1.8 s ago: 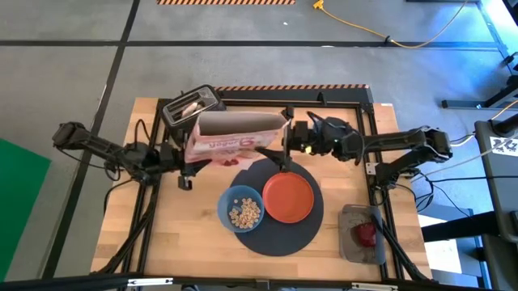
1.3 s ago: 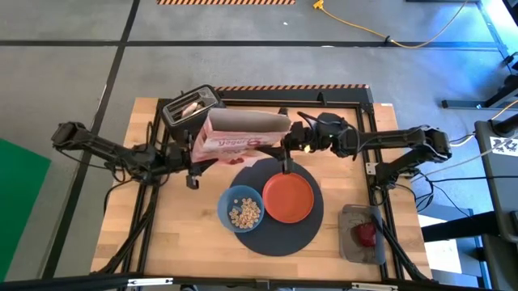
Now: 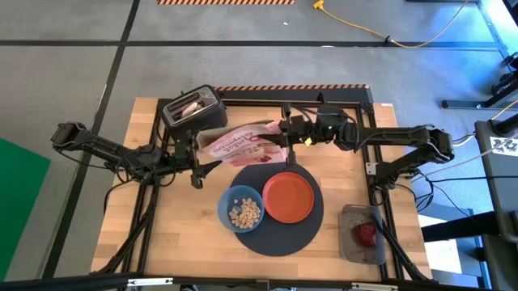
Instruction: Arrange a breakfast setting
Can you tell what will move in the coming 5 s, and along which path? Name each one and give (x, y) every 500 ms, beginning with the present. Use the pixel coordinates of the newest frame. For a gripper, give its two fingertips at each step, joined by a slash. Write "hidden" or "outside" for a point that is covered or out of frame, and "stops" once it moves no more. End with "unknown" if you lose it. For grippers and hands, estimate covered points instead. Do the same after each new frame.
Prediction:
pink cereal box: (243, 144) (258, 130) (274, 116) (271, 116) (270, 122) (267, 121) (265, 119) (262, 117) (267, 116) (272, 113) (274, 110)
robot's left gripper: (219, 146)/(222, 161) (220, 147)/(223, 162) (220, 148)/(224, 163) (218, 141)/(223, 155) (229, 118)/(236, 134) (247, 104)/(254, 121) (254, 112)/(257, 119) (253, 107)/(255, 111) (259, 100)/(261, 105) (268, 102)/(270, 107) (265, 104)/(268, 110)
robot's right gripper: (258, 134)/(258, 134) (273, 123)/(273, 123) (293, 106)/(293, 106) (283, 108)/(283, 108) (283, 112)/(283, 112) (282, 115)/(282, 115) (280, 118)/(280, 118) (291, 106)/(290, 92) (293, 114)/(291, 99) (285, 132)/(281, 118) (288, 128)/(284, 113)

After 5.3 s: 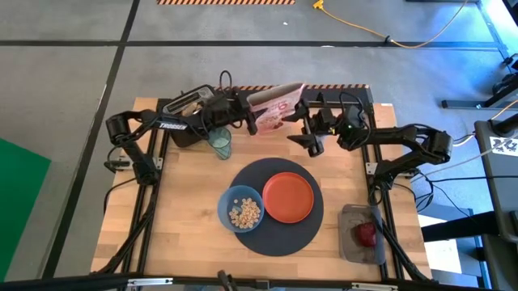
bagel half: (192, 111) hidden hidden hidden hidden (192, 111) (192, 111) (192, 111) (193, 109) (193, 100) (208, 110)
robot's left gripper: (263, 100)/(267, 108) (257, 88)/(264, 102) (242, 86)/(251, 102) (226, 88)/(236, 103) (199, 100)/(209, 109) (190, 102)/(200, 110) (184, 104)/(192, 110) (188, 106)/(192, 110) (190, 105)/(193, 106) (183, 88)/(186, 90) (207, 110)/(208, 112)
robot's right gripper: (287, 135)/(282, 119) (287, 132)/(283, 116) (286, 132)/(283, 116) (286, 132)/(282, 116) (286, 131)/(282, 116) (287, 134)/(282, 119) (287, 134)/(282, 119) (287, 133)/(282, 118) (287, 133)/(282, 118) (288, 136)/(282, 120) (267, 138)/(264, 122)

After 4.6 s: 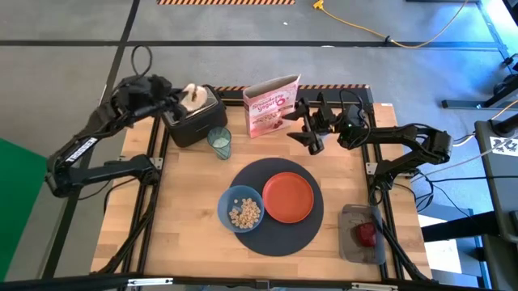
bagel half: (193, 98) (211, 113) (229, 129) (237, 133) (242, 136) (254, 152) (270, 174) (278, 186) (279, 190) stops
robot's left gripper: (185, 90)/(188, 92) (211, 112)/(212, 114) (227, 125)/(228, 127) (231, 125)/(232, 127) (235, 127)/(236, 132) (235, 133)/(237, 147) (230, 138)/(234, 152) (229, 138)/(234, 153) (233, 142)/(237, 156) (232, 140)/(238, 154) (241, 153)/(241, 170)
robot's right gripper: (287, 133)/(282, 117) (260, 138)/(259, 122) (247, 141)/(245, 126) (246, 136)/(246, 132) (247, 136)/(247, 134) (259, 146)/(258, 144) (280, 179)/(280, 177) (285, 186)/(286, 184) (285, 188)/(286, 185) (287, 178)/(292, 171) (317, 182)/(324, 177)

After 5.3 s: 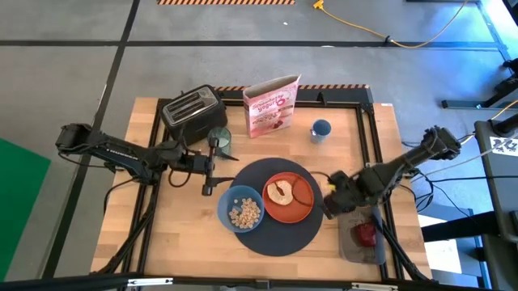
red apple: (365, 234) (365, 234) hidden hidden hidden (366, 239) (365, 243) hidden (323, 192) (313, 194) (302, 192)
robot's left gripper: (239, 161)/(237, 178) (242, 163)/(239, 179) (245, 157)/(243, 173) (246, 157)/(243, 173) (246, 158)/(244, 174) (246, 158)/(244, 174) (246, 158)/(244, 174) (246, 158)/(243, 173) (245, 168)/(241, 184) (260, 175)/(256, 191) (284, 187)/(279, 200)
robot's right gripper: (335, 206)/(343, 202) (341, 228)/(357, 223) (352, 234)/(370, 231) (359, 232)/(376, 229) (357, 236)/(375, 232) (355, 238)/(375, 234) (354, 242)/(371, 237) (344, 226)/(359, 220) (320, 199)/(332, 188) (307, 200)/(317, 186) (293, 197)/(303, 183)

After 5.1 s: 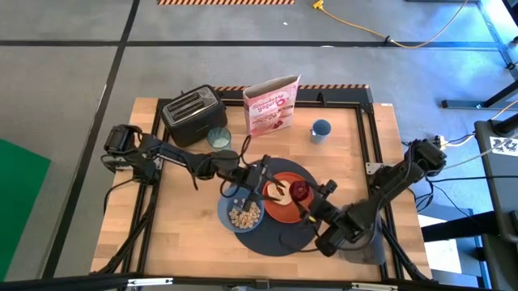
robot's left gripper: (285, 188)/(280, 200) (294, 195)/(290, 204) (295, 191)/(292, 198) (298, 191)/(295, 198) (296, 197)/(295, 198) (296, 197)/(294, 202) (295, 197)/(295, 198) (294, 195)/(293, 195) (301, 197)/(301, 198) (311, 199)/(311, 199) (309, 198)/(309, 199)
robot's right gripper: (292, 197)/(302, 183) (286, 201)/(295, 186) (286, 201)/(295, 186) (286, 201)/(295, 186) (285, 201)/(294, 186) (284, 200)/(293, 185) (284, 200)/(293, 185) (283, 200)/(294, 182) (295, 200)/(307, 180) (300, 201)/(313, 180) (300, 200)/(313, 179)

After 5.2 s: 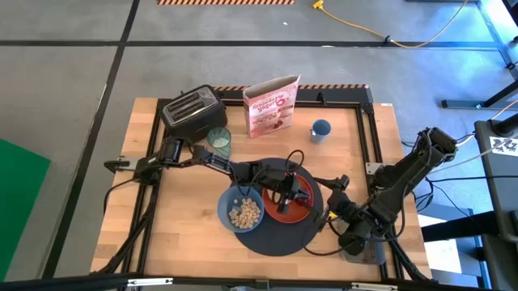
translucent green cup: (220, 143) (220, 143) (220, 143) (220, 143) (220, 143) (224, 141) (236, 142) (251, 158) (256, 172) stops
robot's left gripper: (309, 196)/(309, 197) (310, 193)/(308, 199) (298, 179)/(295, 190) (239, 147)/(242, 158) (220, 142)/(221, 152) (221, 147)/(221, 153) (233, 147)/(233, 148) (246, 161)/(246, 161) (248, 175)/(248, 175) (248, 178)/(247, 179) (249, 173)/(247, 177)
robot's right gripper: (300, 200)/(313, 179) (300, 197)/(314, 177) (308, 184)/(322, 165) (299, 161)/(313, 144) (282, 148)/(293, 129) (282, 145)/(292, 126) (285, 146)/(295, 127) (304, 146)/(314, 127) (310, 145)/(321, 126) stops

